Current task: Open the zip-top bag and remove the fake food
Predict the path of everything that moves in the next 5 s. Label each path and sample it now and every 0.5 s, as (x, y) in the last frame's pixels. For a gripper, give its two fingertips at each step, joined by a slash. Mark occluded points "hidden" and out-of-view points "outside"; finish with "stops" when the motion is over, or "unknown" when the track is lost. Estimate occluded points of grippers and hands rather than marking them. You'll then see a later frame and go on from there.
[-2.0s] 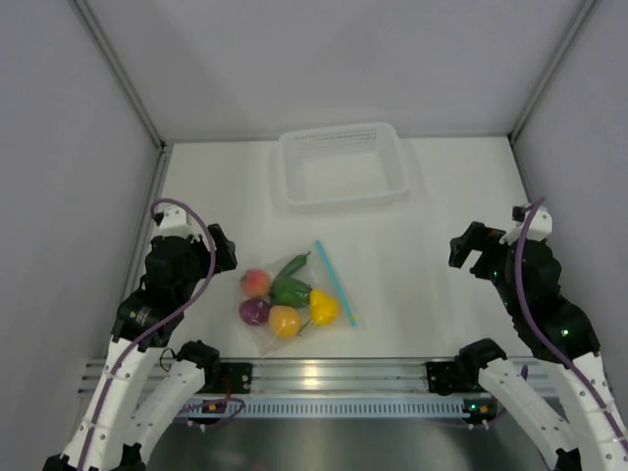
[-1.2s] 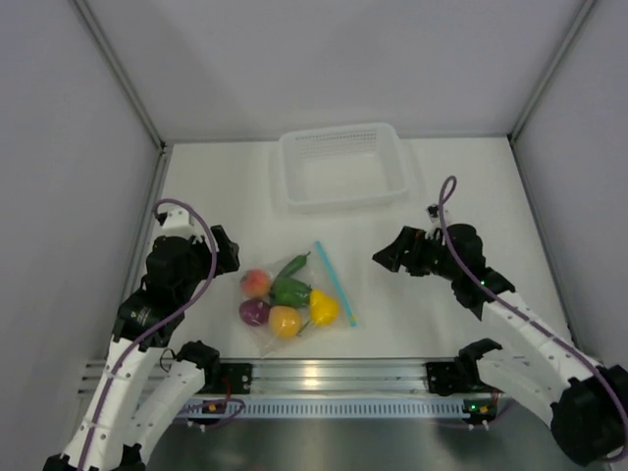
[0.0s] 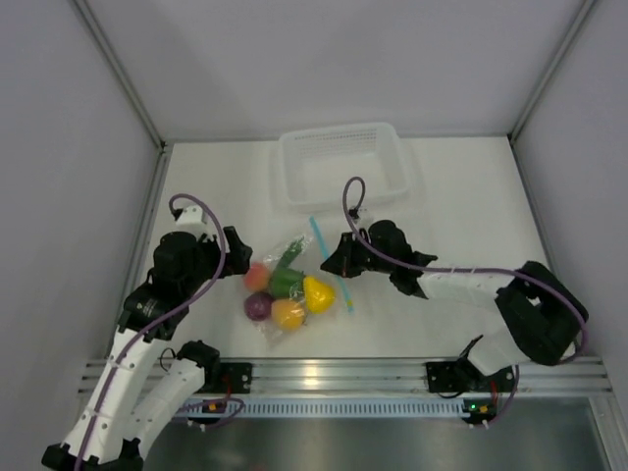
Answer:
clear zip-top bag with blue seal: (296, 281) (350, 254) (371, 270) (377, 279) (380, 290) (378, 292) (371, 294) (375, 301) stops
yellow pear: (318, 294) (358, 279) (387, 294) (392, 302) (399, 307) (408, 296) (402, 292) (402, 297) (403, 303) stops
slender green chili: (289, 255) (330, 228) (342, 250) (344, 262) (345, 274) (341, 278) (339, 283) (331, 290) stops
green bell pepper: (286, 284) (346, 257) (359, 279) (363, 289) (366, 297) (372, 294) (367, 296) (362, 304) stops
orange fruit: (287, 314) (361, 291) (377, 307) (382, 314) (390, 319) (403, 307) (394, 309) (394, 320) (398, 323) (398, 324) (404, 323)
red-orange peach: (257, 277) (327, 246) (333, 270) (334, 276) (336, 289) (341, 295) (333, 302) (331, 312) (333, 308) (332, 308) (339, 311)
purple onion: (258, 306) (338, 270) hidden hidden hidden (371, 307) (364, 311) (363, 321) hidden hidden hidden
robot's left gripper: (216, 253)/(250, 250) (267, 229)/(289, 240) (333, 228)/(349, 264) (358, 224)/(365, 270) (377, 241)/(378, 277) (381, 267)/(381, 268) (374, 265)/(374, 265) (364, 270)/(364, 270) (365, 276)/(365, 276) (363, 276)/(363, 276) (364, 261)/(364, 269)
robot's right gripper: (321, 267)/(321, 267) (348, 248)/(348, 248) (374, 261)/(375, 260) (382, 270)/(382, 270) (380, 280)/(380, 279) (384, 273)/(385, 272) (413, 269)/(433, 249) (442, 296)/(458, 265) (424, 296)/(426, 287) (424, 298)/(426, 289) (419, 287)/(419, 286)

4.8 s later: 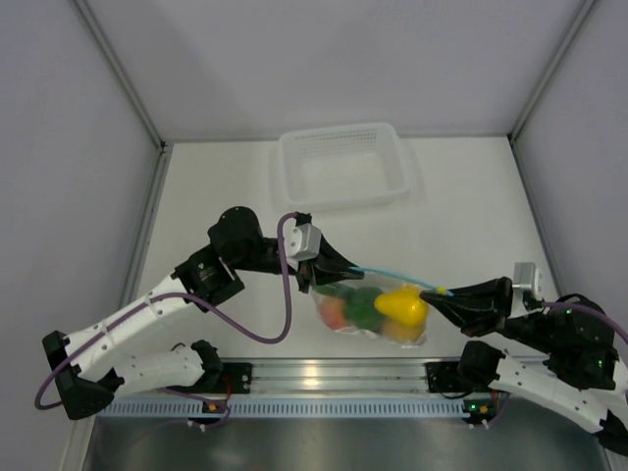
clear zip-top bag with blue seal: (376, 304) (376, 297) (373, 299) (371, 302) (371, 302) (371, 302) (391, 306) (406, 303) (417, 302) (418, 304) (407, 313)
yellow pear: (403, 306) (391, 295) (384, 296) (383, 300) (383, 300) (383, 299) (399, 300) (415, 296) (431, 294) (433, 297) (420, 307)
slender green chili: (334, 290) (341, 290) (341, 296) (339, 299) (339, 298) (339, 298) (362, 304) (370, 300) (381, 299) (384, 300) (376, 311)
green bell pepper: (365, 308) (366, 304) (368, 311) (370, 318) (370, 318) (370, 318) (388, 322) (401, 317) (416, 316) (419, 317) (411, 327)
orange fruit: (402, 328) (406, 315) (408, 315) (409, 319) (409, 318) (408, 318) (426, 324) (441, 319) (456, 318) (459, 320) (448, 328)
red-orange peach: (334, 312) (350, 309) (357, 315) (356, 320) (356, 320) (356, 320) (380, 330) (391, 325) (402, 323) (406, 324) (400, 332)
purple onion: hidden hidden hidden hidden hidden hidden (414, 336) (427, 331) (440, 330) (443, 330) (435, 336)
robot's left gripper: (364, 273)/(364, 273) (367, 236)/(371, 276) (385, 252)/(380, 294) (387, 269)/(385, 282) (389, 273)/(388, 280) (389, 274)/(388, 278) (386, 271)/(386, 275) (366, 273)/(366, 277) (346, 274)/(346, 277) (340, 275)/(340, 278) (345, 242)/(348, 274)
robot's right gripper: (422, 293)/(422, 292) (394, 272)/(395, 271) (381, 281)/(381, 280) (382, 281)/(382, 281) (382, 280)/(382, 279) (382, 279)/(382, 278) (394, 276)/(395, 276) (414, 276)/(414, 275) (438, 267)/(438, 266) (444, 268)/(444, 267) (415, 284)/(416, 283)

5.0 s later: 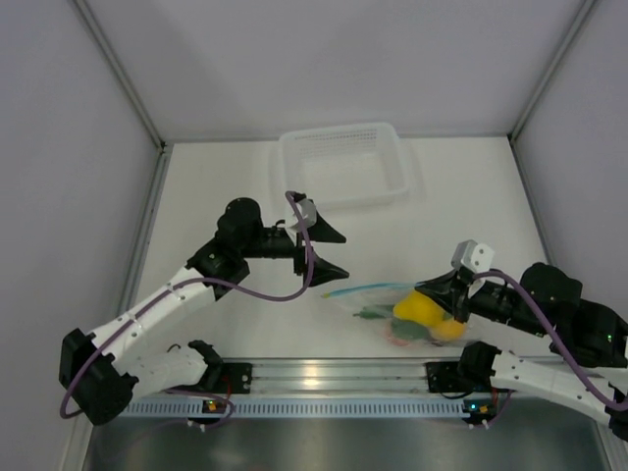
clear zip-top bag with blue seal: (406, 314) (407, 320) (407, 320) (407, 319) (406, 317) (406, 317) (405, 316) (403, 312) (383, 285) (346, 251) (332, 255)
yellow pear: (419, 308) (419, 314) (420, 313) (419, 312) (418, 311) (417, 311) (417, 309) (414, 309) (402, 281) (361, 247) (342, 248)
slender green chili: (376, 313) (374, 321) (375, 318) (374, 317) (374, 316) (374, 316) (373, 315) (370, 311) (357, 293) (330, 264) (322, 265)
green bell pepper: (410, 329) (408, 335) (409, 334) (408, 332) (407, 331) (407, 330) (405, 330) (403, 328) (389, 303) (347, 264) (332, 264)
orange fruit: (447, 329) (446, 334) (446, 333) (445, 332) (444, 332) (444, 331) (444, 331) (441, 330) (419, 299) (364, 242) (341, 235)
red-orange peach: (399, 333) (396, 339) (397, 339) (397, 338) (396, 338) (396, 337) (395, 337) (393, 334) (375, 311) hidden hidden
robot's left gripper: (346, 241)/(349, 273) (365, 255)/(368, 286) (368, 262)/(371, 289) (366, 258)/(369, 285) (368, 260)/(371, 285) (372, 262)/(374, 283) (375, 267)/(376, 290) (375, 277)/(376, 284) (372, 261)/(372, 261) (335, 218)/(335, 218) (325, 236)/(325, 236)
robot's right gripper: (415, 285)/(415, 284) (415, 290)/(415, 289) (415, 290)/(416, 289) (416, 287)/(417, 287) (414, 287)/(414, 286) (414, 287)/(414, 286) (414, 284)/(414, 283) (411, 285)/(411, 285) (405, 271)/(434, 245) (383, 250)/(416, 242) (355, 263)/(377, 267)

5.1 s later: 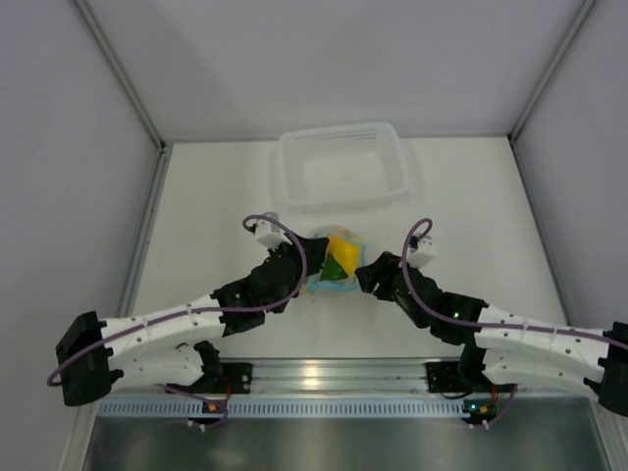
clear zip-top bag with blue seal: (332, 261) (330, 264) (334, 267) (338, 270) (354, 268) (366, 267) (365, 269) (365, 274) (377, 284) (398, 301) (392, 305)
yellow pear: (342, 253) (339, 254) (344, 247) (350, 255) (362, 255) (374, 256) (382, 258) hidden (394, 259) (398, 274) (398, 276)
slender green chili: (324, 270) (323, 272) (324, 285) (325, 287) hidden hidden hidden hidden (378, 299) (387, 302) (382, 306)
green bell pepper: (334, 269) (331, 271) (340, 271) (344, 276) (359, 280) (370, 283) (372, 283) hidden (394, 288) (416, 301) (408, 308)
orange fruit: (341, 241) (334, 244) (326, 245) (328, 249) hidden hidden hidden hidden hidden hidden (387, 286)
red-orange peach: hidden hidden (313, 291) (306, 296) hidden hidden hidden (341, 300) (358, 309) (392, 332) (382, 338)
purple onion: hidden hidden hidden hidden hidden hidden (332, 262) (330, 261) hidden (380, 310) (368, 311)
robot's left gripper: (325, 238)/(325, 238) (323, 240)/(323, 240) (296, 252)/(296, 252) (319, 241)/(319, 241) (351, 236)/(351, 236) (365, 238)/(365, 238) (373, 240)/(373, 240) (372, 247)/(372, 247) (385, 254)/(385, 254) (373, 261)/(373, 261) (367, 261)/(367, 261)
robot's right gripper: (357, 269)/(374, 272) (351, 269)/(355, 270) (377, 250)/(377, 250) (380, 264)/(383, 264) (382, 258)/(389, 255) (370, 273)/(378, 269) (375, 267)/(389, 262) (374, 260)/(404, 255) (389, 258)/(412, 254) (396, 265)/(422, 258) (388, 277)/(418, 268)

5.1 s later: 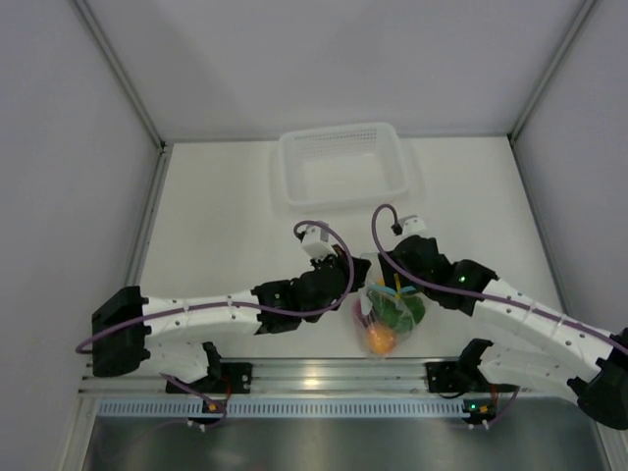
clear zip-top bag with blue seal: (391, 306) (383, 305) (377, 299) (366, 287) (346, 282) (321, 282) (326, 287) (329, 286) (329, 283) (345, 283) (361, 279)
yellow pear: (397, 277) (395, 278) (394, 272) (384, 246) (384, 207) (390, 172) (376, 166) (371, 184) (368, 186) (375, 180) (379, 178)
slender green chili: (382, 307) (377, 308) (372, 305) (361, 297) (341, 293) (313, 292) (317, 297) (318, 297) (316, 294) (345, 291) hidden
green bell pepper: (407, 309) (400, 314) (393, 312) (380, 296) (361, 289) (333, 289) (336, 294) (337, 295) (334, 288) (362, 287) hidden
orange fruit: (387, 286) (382, 286) (377, 282) (366, 274) (342, 270) (315, 270) (318, 274) (320, 275) (325, 266) (358, 264) (368, 261)
red-orange peach: (381, 339) (372, 340) (363, 336) (354, 323) (340, 320) (314, 322) (312, 326) (310, 327) (302, 312) (328, 308) (338, 304)
purple onion: (366, 311) (359, 313) (354, 310) (343, 302) (325, 301) (298, 303) (299, 304) (300, 305) hidden (327, 287) hidden
robot's left gripper: (367, 261)/(367, 261) (364, 261)/(364, 261) (359, 257)/(359, 257) (350, 250)/(350, 250) (314, 250)/(314, 250) (289, 252)/(289, 252) (298, 258)/(298, 258) (305, 256)/(305, 256) (316, 250)/(316, 250) (342, 248)/(342, 248) (358, 248)/(358, 248)
robot's right gripper: (388, 280)/(418, 271) (387, 287)/(414, 279) (374, 278)/(399, 269) (372, 254)/(394, 245) (369, 203)/(396, 198) (374, 165)/(400, 166) (363, 163)/(390, 159) (372, 153)/(402, 151) (347, 252)/(359, 243) (362, 275)/(374, 270) (364, 276)/(377, 271)

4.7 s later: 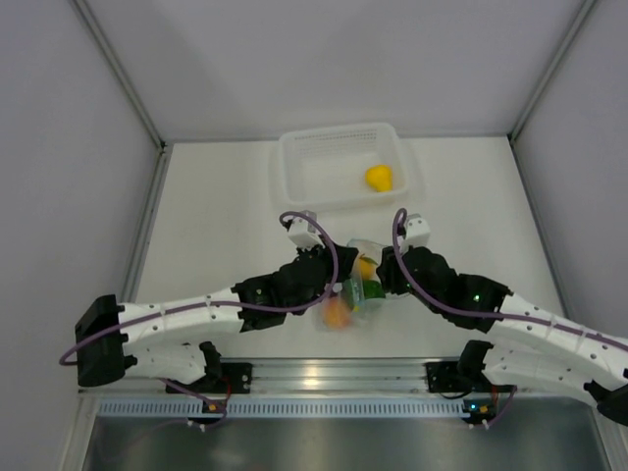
clear zip-top bag with blue seal: (357, 284) (365, 274) (371, 267) (380, 262) (377, 267) (370, 268) (363, 269) (355, 261) (343, 262) (340, 267) (342, 269)
slender green chili: (353, 293) hidden hidden (378, 263) (378, 269) (373, 268) (367, 264) (372, 256) (372, 207) (364, 161) (350, 163)
green bell pepper: (371, 290) hidden hidden (390, 275) (387, 281) (380, 279) (374, 273) (368, 267) (361, 264) (360, 267) (361, 272)
orange fruit: (366, 268) (370, 255) (373, 248) (391, 233) (379, 243) (371, 243) (368, 250) (359, 247) (350, 248) (349, 251) (350, 254)
red-orange peach: (337, 312) (339, 297) (341, 288) (361, 282) (358, 290) (351, 291) (350, 290) (345, 285) (339, 284) (336, 288) (334, 290)
purple onion: (335, 289) hidden hidden (361, 245) (354, 254) (347, 254) (343, 256) (339, 255) (333, 256) (332, 260) (334, 261)
robot's left gripper: (355, 249)/(355, 249) (364, 246)/(364, 246) (371, 247)/(371, 247) (373, 246)/(373, 246) (372, 259)/(372, 259) (367, 257)/(367, 257) (349, 247)/(349, 247) (331, 241)/(331, 241) (304, 251)/(304, 251) (304, 255)/(304, 255) (308, 258)/(308, 258)
robot's right gripper: (378, 269)/(391, 265) (353, 278)/(366, 274) (350, 275)/(369, 272) (366, 265)/(385, 264) (369, 266)/(386, 262) (362, 260)/(373, 258) (365, 273)/(375, 269) (381, 275)/(390, 269) (384, 236)/(395, 231) (365, 159)/(376, 158) (347, 166)/(373, 163)

